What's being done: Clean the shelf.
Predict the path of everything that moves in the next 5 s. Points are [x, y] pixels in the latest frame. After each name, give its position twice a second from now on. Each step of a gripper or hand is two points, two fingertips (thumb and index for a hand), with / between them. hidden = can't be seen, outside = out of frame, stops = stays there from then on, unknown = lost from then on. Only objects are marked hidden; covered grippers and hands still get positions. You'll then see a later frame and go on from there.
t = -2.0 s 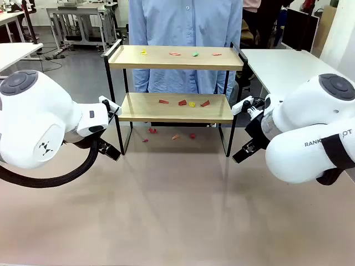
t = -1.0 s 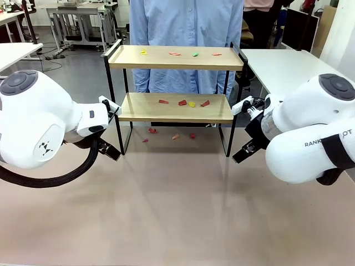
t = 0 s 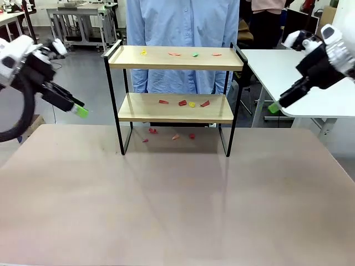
robot's left gripper: [86, 115]/[84, 106] [80, 110]/[82, 101] [81, 108]/[82, 99] [87, 101]/[92, 95] [80, 106]/[88, 94] [84, 109]/[91, 95] [83, 110]/[89, 96] [81, 107]/[88, 94] [77, 103]/[84, 89] stops
robot's right gripper: [281, 101]/[270, 111] [282, 106]/[275, 118] [284, 104]/[276, 115] [288, 86]/[288, 95] [285, 97]/[288, 107] [284, 100]/[289, 110] [285, 98]/[289, 108] [286, 98]/[289, 107] [286, 93]/[291, 103] stops

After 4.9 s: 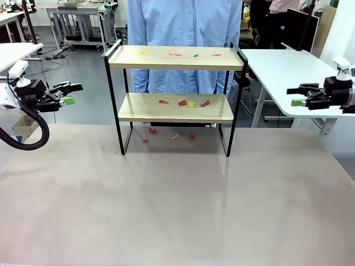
human hand: outside outside [272, 49]/[267, 66] [275, 56]/[268, 72] [277, 56]/[268, 73] [275, 56]/[267, 72] [273, 55]/[265, 71] [271, 53]/[264, 70] [270, 53]/[263, 70] [271, 54]/[263, 70] [271, 57]/[263, 73]
robot's right gripper: [287, 93]/[292, 103] [287, 93]/[292, 103] [287, 93]/[292, 103] [287, 93]/[292, 103] [287, 93]/[292, 103] [294, 88]/[298, 96] [331, 54]/[330, 57] [333, 31]/[317, 36] [325, 35]/[306, 41] [324, 34]/[304, 40] [308, 51]/[282, 55]

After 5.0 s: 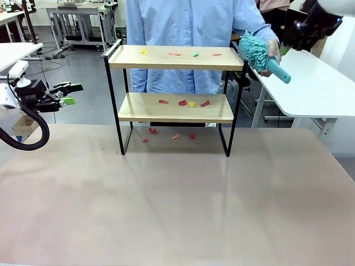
teal microfiber duster: [262, 57] [262, 57] [262, 57] [262, 57] [264, 58] [267, 62] [267, 63] [271, 63] [288, 70] [307, 100] [307, 147]
human hand: [271, 57]/[263, 73] [271, 57]/[263, 74] [272, 57]/[264, 74] [272, 57]/[263, 74] [275, 59]/[267, 75] [276, 77]/[266, 89] outside outside outside outside outside
robot's right gripper: [308, 51]/[282, 55] [297, 67]/[270, 72] [288, 77]/[268, 80] [285, 79]/[271, 81] [283, 80]/[279, 80] [286, 81]/[282, 82] [285, 82]/[282, 82] [285, 82]/[282, 82] [327, 78]/[323, 80] outside outside

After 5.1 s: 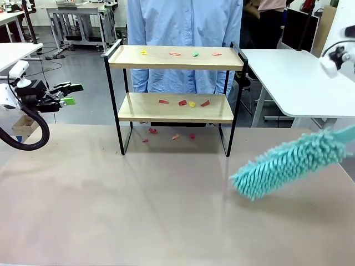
teal microfiber duster: [304, 158] [279, 179] [275, 182] [276, 181] [276, 181] [270, 176] [243, 155] [184, 117] [139, 78] [132, 64] [124, 37]
human hand: outside outside outside [210, 43]/[205, 36] [204, 44]/[197, 46] [203, 41]/[197, 42] [199, 45]/[198, 47] [196, 42]/[198, 46] [196, 40]/[198, 43] outside outside
robot's right gripper: outside [341, 152]/[344, 155] [342, 152]/[345, 154] [342, 151]/[345, 154] [342, 151]/[345, 154] [342, 151]/[345, 154] [330, 146]/[333, 148] [236, 109]/[236, 111] [177, 79]/[175, 82] [184, 85]/[181, 87] [146, 50]/[142, 52]

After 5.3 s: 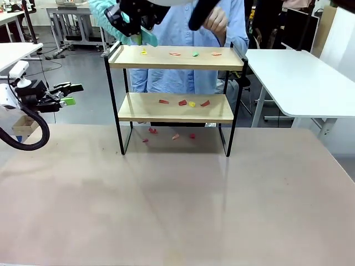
teal microfiber duster: [119, 20] [122, 31] [124, 41] [126, 52] [146, 51] [165, 50] [205, 51] [238, 52] [238, 41] [218, 32] [201, 69]
yellow paper scrap: [144, 53] [144, 53] [144, 53] [144, 53] hidden hidden hidden [239, 75] [235, 117] [232, 145] [232, 145]
orange paper scrap: [175, 54] [175, 54] [175, 54] [175, 54] [182, 55] [189, 56] [193, 57] [219, 149] stops
green paper scrap: [195, 54] [195, 54] [195, 54] [195, 54] [196, 54] [196, 54] [196, 54] [215, 103] stops
orange paper scrap: [217, 54] [217, 54] [217, 54] [217, 54] [217, 54] [217, 54] [217, 54] [229, 128] stops
robot's right gripper: [144, 41]/[139, 42] [129, 38]/[124, 39] [131, 47]/[126, 48] [130, 64]/[125, 65] [130, 64]/[125, 65] [154, 58]/[149, 59] [215, 61]/[210, 61] [254, 67]/[248, 67] [252, 67]/[246, 68] [243, 32]/[237, 33] [234, 83]/[230, 85]

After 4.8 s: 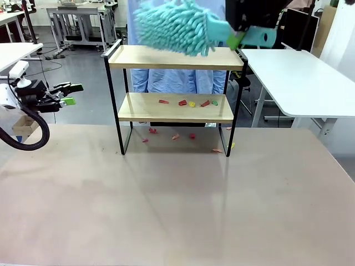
teal microfiber duster: [199, 30] [206, 126] [234, 179] [242, 194] stops
robot's right gripper: [233, 54]/[228, 54] [259, 131]/[256, 134] [304, 191]/[304, 194] [308, 197]/[308, 201] stops

